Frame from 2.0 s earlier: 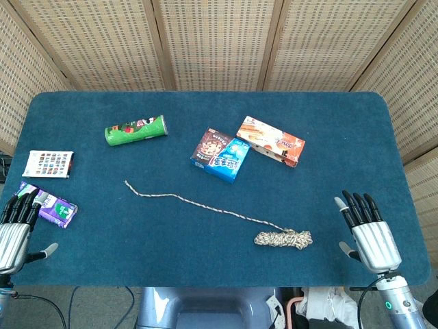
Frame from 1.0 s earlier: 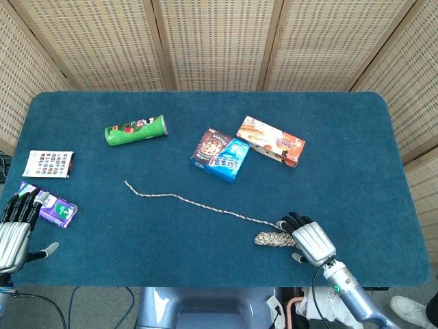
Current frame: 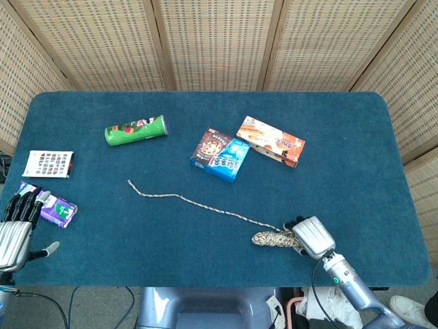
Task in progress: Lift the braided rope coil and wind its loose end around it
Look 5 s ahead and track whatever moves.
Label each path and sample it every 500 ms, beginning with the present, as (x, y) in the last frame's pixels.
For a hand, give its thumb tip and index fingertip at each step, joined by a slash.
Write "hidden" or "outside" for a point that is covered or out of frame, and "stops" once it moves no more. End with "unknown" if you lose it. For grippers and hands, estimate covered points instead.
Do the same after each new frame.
braided rope coil: (273, 236) (264, 234) (262, 234) (262, 234) (262, 234) (261, 234) (254, 228) (229, 197) (221, 173) (206, 176) (195, 185)
left hand: (58, 243)/(49, 192) (90, 218)/(96, 178) (138, 202)/(146, 184) (141, 196)/(145, 185) (143, 197)/(146, 188) (143, 193)/(144, 190) (135, 189)/(136, 187) (117, 184)/(118, 181) (129, 195)/(130, 192) (160, 187)/(161, 184) (183, 165)/(183, 161)
right hand: (294, 247)/(285, 229) (286, 242)/(276, 224) (284, 242)/(272, 224) (284, 242)/(272, 224) (284, 242)/(272, 224) (283, 242)/(272, 224) (276, 237)/(266, 218) (250, 208)/(244, 187) (241, 186)/(239, 165) (225, 187)/(221, 167) (214, 195)/(206, 175)

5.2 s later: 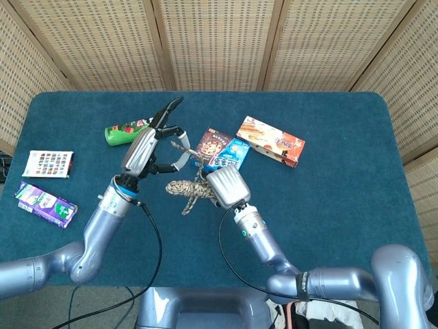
braided rope coil: (192, 188) (181, 201) (180, 194) (185, 176) (194, 158) (204, 155) (203, 163) (199, 172) (190, 184) (182, 190) (180, 182)
left hand: (189, 154)/(188, 149) (170, 127)/(168, 124) (157, 141)/(156, 138) (133, 154)/(133, 150) (123, 165)/(123, 162) (121, 173)/(121, 169) (144, 190)/(145, 187) (176, 188)/(177, 184) (192, 165)/(192, 161) (187, 147)/(186, 143) (173, 150)/(172, 146)
right hand: (211, 199)/(201, 178) (198, 212)/(190, 191) (194, 208)/(190, 185) (201, 194)/(199, 169) (207, 177)/(210, 154) (217, 173)/(220, 150) (217, 178)/(219, 155) (213, 184)/(212, 163) (206, 195)/(201, 174) (198, 203)/(192, 180) (193, 198)/(192, 174)

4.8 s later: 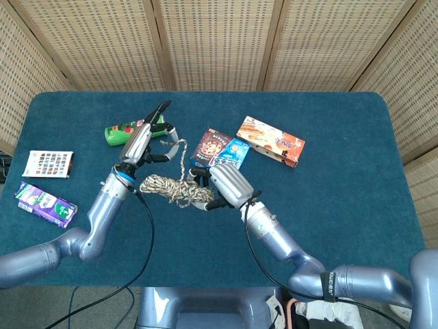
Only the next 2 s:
braided rope coil: (178, 188) (183, 173) (187, 163) (194, 156) (193, 159)
left hand: (178, 145)/(177, 141) (166, 157)/(165, 152) (159, 171)/(159, 168) (152, 177)/(152, 173) (151, 177)/(151, 173)
right hand: (192, 203)/(189, 178) (196, 191)/(197, 167) (199, 182)/(202, 158) (205, 174)/(209, 151) (205, 178)/(208, 154)

